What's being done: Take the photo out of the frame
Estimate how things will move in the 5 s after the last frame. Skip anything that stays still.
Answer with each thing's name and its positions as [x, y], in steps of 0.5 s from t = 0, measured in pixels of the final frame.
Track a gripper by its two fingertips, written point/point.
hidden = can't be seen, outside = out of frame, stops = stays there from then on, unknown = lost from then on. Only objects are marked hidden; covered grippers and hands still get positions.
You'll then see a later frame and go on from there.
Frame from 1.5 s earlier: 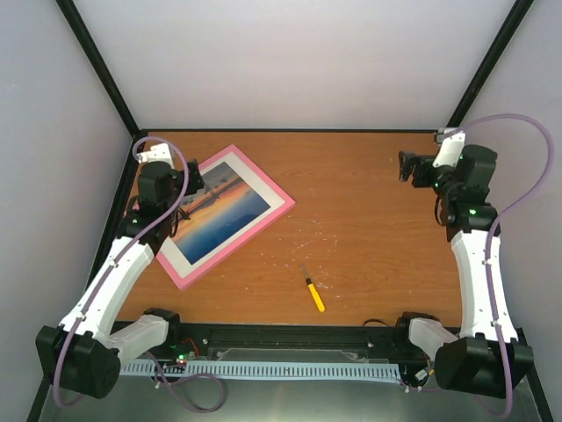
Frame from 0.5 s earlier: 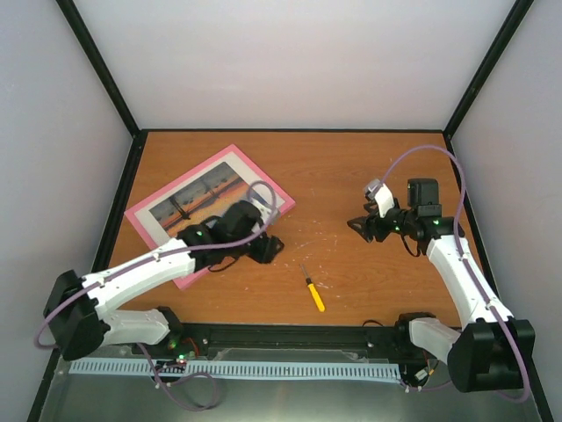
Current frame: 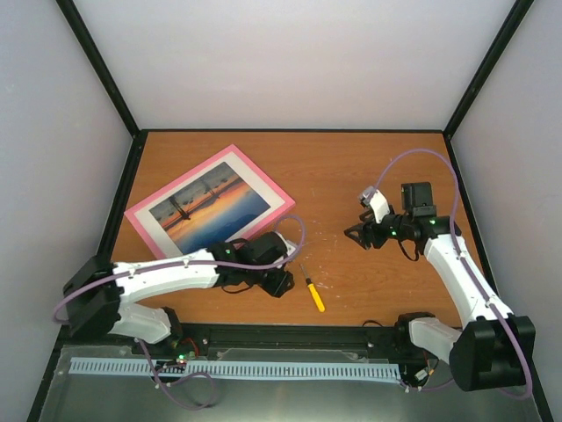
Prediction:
yellow-handled screwdriver: [313, 290] [327, 281] [340, 271] [352, 262] [357, 252] [360, 247] [396, 253] [407, 262] stops
robot's left gripper: [280, 277]/[293, 286] [303, 295]/[304, 296] [334, 286]/[335, 286] [328, 263]/[338, 275] [293, 262]/[311, 275] [289, 260]/[308, 271] [285, 257]/[305, 268] [278, 249]/[306, 263] [251, 220]/[278, 236] [241, 217]/[258, 227] [242, 226]/[257, 235]
robot's right gripper: [346, 232]/[360, 218] [350, 227]/[367, 215] [365, 222]/[387, 209] [363, 240]/[375, 228] [351, 258]/[358, 246] [357, 250]/[361, 245] [395, 253]/[398, 251] [399, 266]/[411, 257] [356, 223]/[370, 211] [319, 247]/[327, 231] [314, 251]/[322, 235]

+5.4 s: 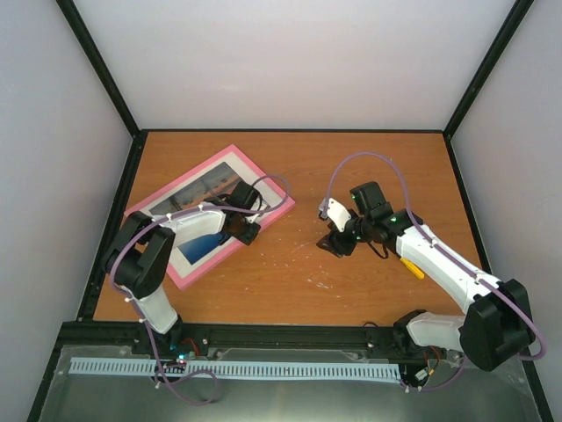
pink picture frame with photo: [209, 210] [218, 214] [226, 218] [232, 220] [237, 221] [239, 221] [241, 221] [242, 222] [251, 208] [263, 212] [273, 216]
robot's left gripper: [243, 229]/[254, 236] [258, 234]/[263, 238] [268, 239]/[272, 243] [275, 242]/[279, 245] [280, 240]/[283, 243] [281, 241]/[285, 244] [281, 241]/[284, 245] [282, 242]/[285, 245] [268, 212]/[284, 228] [262, 212]/[278, 232] [257, 212]/[268, 232]
robot's right gripper: [319, 245]/[329, 227] [324, 241]/[336, 225] [344, 232]/[356, 212] [347, 240]/[350, 217] [338, 234]/[335, 214] [326, 230]/[321, 212] [317, 226]/[312, 212] [314, 219]/[312, 213] [322, 210]/[322, 204] [338, 212]/[338, 205] [348, 217]/[348, 209]

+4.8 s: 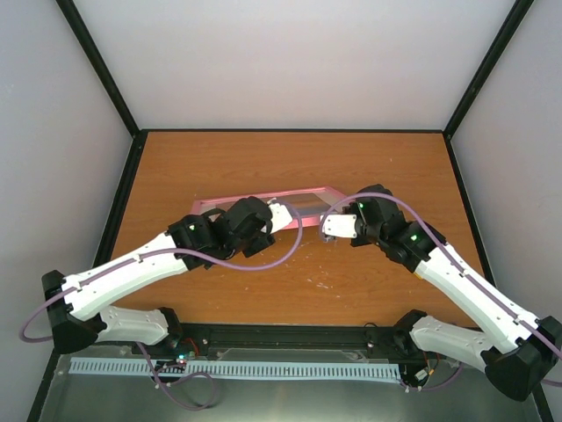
pink picture frame with photo: [271, 215] [277, 219] [280, 221] [286, 218] [289, 211] [283, 196] [274, 175] [267, 173] [274, 188] [282, 203] [289, 219]
robot's left gripper: [257, 211]/[269, 232] [263, 218]/[270, 235] [272, 227]/[274, 237] [276, 216]/[280, 223] [285, 205]/[290, 212] [274, 186]/[280, 191] [261, 159]/[268, 162] [247, 159]/[254, 160] [246, 182]/[251, 181] [249, 202]/[253, 199] [248, 214]/[255, 208]
robot's right gripper: [346, 216]/[346, 208] [352, 219]/[352, 211] [354, 220]/[353, 212] [343, 208]/[351, 181] [351, 192]/[372, 167] [357, 178]/[382, 155] [354, 180]/[379, 161] [356, 180]/[379, 167] [350, 195]/[371, 184] [350, 200]/[369, 191] [347, 206]/[366, 197]

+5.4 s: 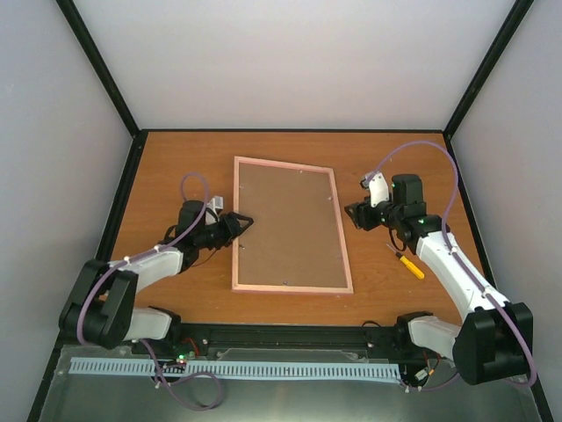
yellow-handled screwdriver: [407, 262] [407, 262] [407, 262] [407, 262] [407, 262] [407, 262] [407, 262] [407, 262] [387, 252] [354, 236] [327, 242]
robot's left gripper: [245, 228]/[253, 221] [244, 236]/[256, 226] [228, 234]/[244, 225] [216, 188]/[236, 182] [221, 184]/[248, 186] [197, 169]/[229, 173] [180, 167]/[215, 168] [194, 168]/[227, 173] [209, 173]/[231, 180] [224, 177]/[241, 187] [267, 211]/[280, 229]
robot's right gripper: [346, 208]/[365, 200] [345, 210]/[364, 201] [345, 211]/[363, 201] [345, 213]/[365, 202] [385, 220]/[404, 208] [406, 250]/[422, 239] [406, 268]/[416, 258] [404, 267]/[412, 260] [402, 264]/[405, 262] [366, 230]/[369, 228] [314, 249]/[315, 246]

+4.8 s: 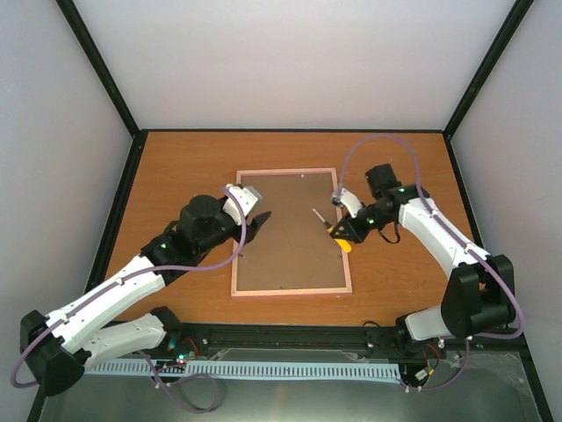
yellow-handled screwdriver: [334, 231] [317, 258] [306, 278] hidden hidden [307, 261] [305, 239] [303, 221] [304, 223] [303, 225] [309, 222]
robot's left gripper: [254, 198]/[269, 213] [280, 245]/[286, 265] [289, 251]/[288, 269] [293, 266]/[291, 278] [294, 267]/[292, 276] [292, 272]/[292, 276] [298, 234]/[299, 237] [299, 231]/[300, 234] stops
robot's right gripper: [332, 235]/[334, 233] [308, 265]/[308, 263] [303, 280]/[303, 278] [302, 281]/[302, 279] [301, 282]/[301, 280] [304, 278]/[304, 272] [344, 215]/[347, 205] [327, 224]/[331, 212] [306, 224]/[308, 215] [301, 227]/[302, 222] [299, 228]/[301, 222]

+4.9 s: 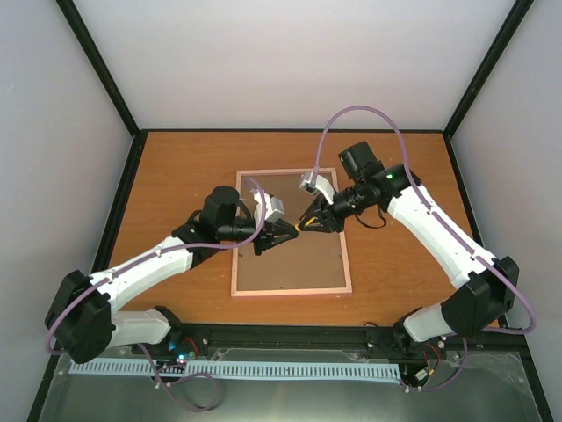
pink picture frame with photo: [289, 230] [289, 230] [289, 230] [289, 230] [289, 230] [297, 228] [312, 229] [321, 232] stops
yellow-handled screwdriver: [303, 225] [327, 214] [340, 213] [342, 223] [343, 232] [343, 232] [342, 232] [343, 231] [326, 223] [298, 220] [283, 228]
robot's left gripper: [296, 231]/[297, 233] [293, 222]/[296, 229] [246, 208]/[266, 213] [220, 268]/[236, 264] [228, 271]/[239, 268] [240, 264]/[244, 263] [255, 258]/[260, 258] [249, 229]/[278, 233] [236, 163]/[268, 167] [215, 182]/[243, 174] [231, 237]/[243, 231]
robot's right gripper: [299, 228]/[301, 222] [304, 220]/[305, 217] [341, 232]/[343, 230] [340, 231]/[342, 228] [340, 230]/[343, 228] [340, 231]/[342, 228] [340, 231]/[342, 229] [340, 231]/[342, 229] [328, 216]/[330, 212] [292, 222]/[294, 218] [277, 232]/[278, 228]

